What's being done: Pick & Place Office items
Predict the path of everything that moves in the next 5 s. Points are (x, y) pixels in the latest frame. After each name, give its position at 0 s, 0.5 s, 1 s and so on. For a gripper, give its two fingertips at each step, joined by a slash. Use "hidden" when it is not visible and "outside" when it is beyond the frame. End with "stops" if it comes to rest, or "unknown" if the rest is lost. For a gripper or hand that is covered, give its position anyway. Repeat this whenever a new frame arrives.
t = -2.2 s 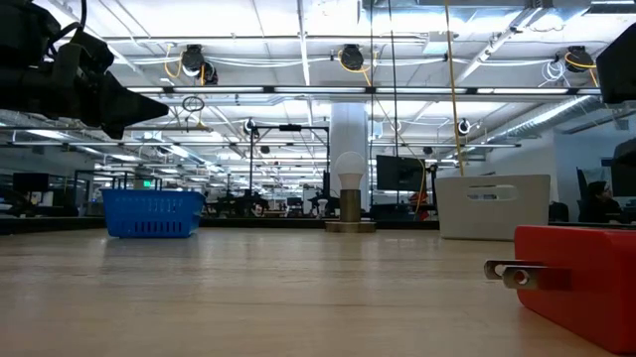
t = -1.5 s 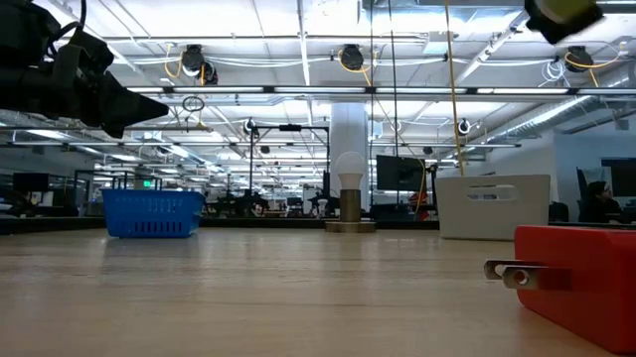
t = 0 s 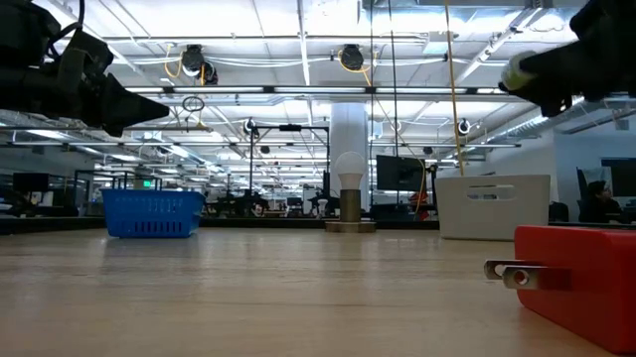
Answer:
small yellow and black item: (520, 72) (497, 120) (483, 149) hidden hidden hidden hidden hidden hidden hidden hidden
robot's right gripper: (523, 92)/(505, 106) (478, 101)/(481, 105) (475, 192)/(481, 188) (481, 222)/(486, 217) (475, 224)/(481, 216) (451, 172)/(456, 177) (462, 68)/(457, 78) (485, 94)/(485, 94) (475, 136)/(475, 136) (479, 105)/(479, 105) (463, 102)/(463, 102)

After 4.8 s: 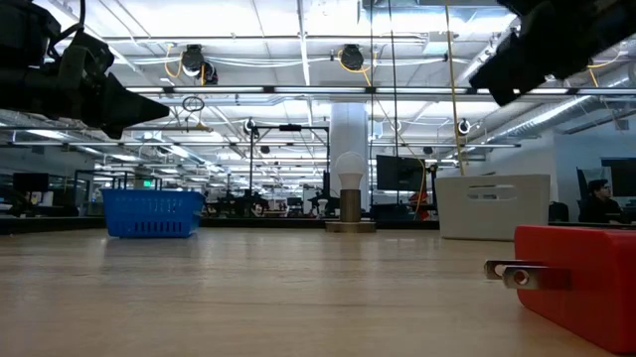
red wall charger: (590, 285) (590, 285) (590, 285) (590, 285) (563, 256) (538, 254) (520, 263) (507, 264) (494, 265) stops
robot's right gripper: (470, 111)/(470, 111) (476, 95)/(472, 99) outside/(537, 206) (628, 259)/(500, 268) (563, 319)/(478, 298) (479, 235)/(447, 219) (526, 263)/(450, 249) (511, 249)/(442, 241) (551, 339)/(464, 308) (528, 328)/(433, 292) (534, 322)/(437, 293)

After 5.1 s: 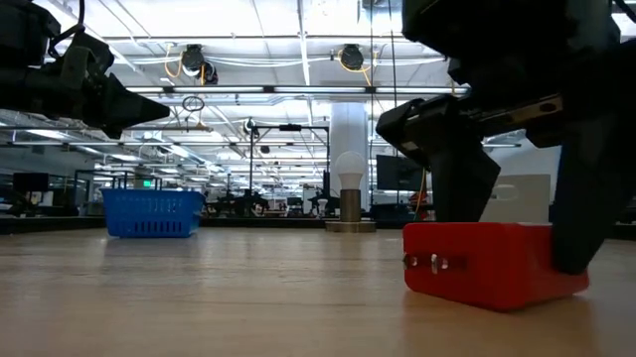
red wall charger: (494, 265) (452, 105) hidden (512, 54) (503, 91) (489, 123) (486, 168) (488, 202) (490, 205) hidden hidden
robot's left gripper: (169, 115)/(169, 114) (169, 115)/(169, 114) (169, 115)/(169, 114) (169, 115)/(169, 114) (169, 115)/(169, 114) (169, 115)/(169, 114) (169, 115)/(169, 114) (169, 114)/(169, 113) (169, 113)/(169, 113) (169, 112)/(168, 111) (164, 89)/(164, 89)
robot's right gripper: (519, 316)/(440, 294) (452, 1)/(411, 34) (508, 3)/(492, 24) (521, 71)/(508, 87) (512, 98)/(502, 110) (491, 110)/(492, 113) (482, 182)/(486, 179) (484, 218)/(487, 214) (476, 219)/(479, 214) (469, 194)/(472, 191) (473, 91)/(470, 98)

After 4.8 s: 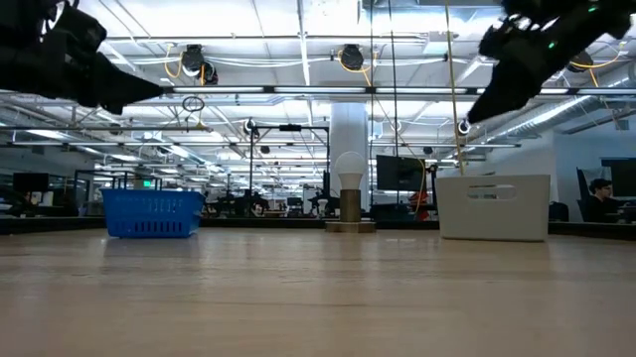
robot's left gripper: (163, 95)/(162, 95) (160, 81)/(160, 81) (159, 93)/(159, 93) (157, 102)/(157, 102) (157, 100)/(157, 100) (157, 106)/(157, 106) stops
robot's right gripper: (468, 139)/(470, 142) (494, 71)/(493, 71) (483, 109)/(483, 109) (486, 124)/(486, 124) stops

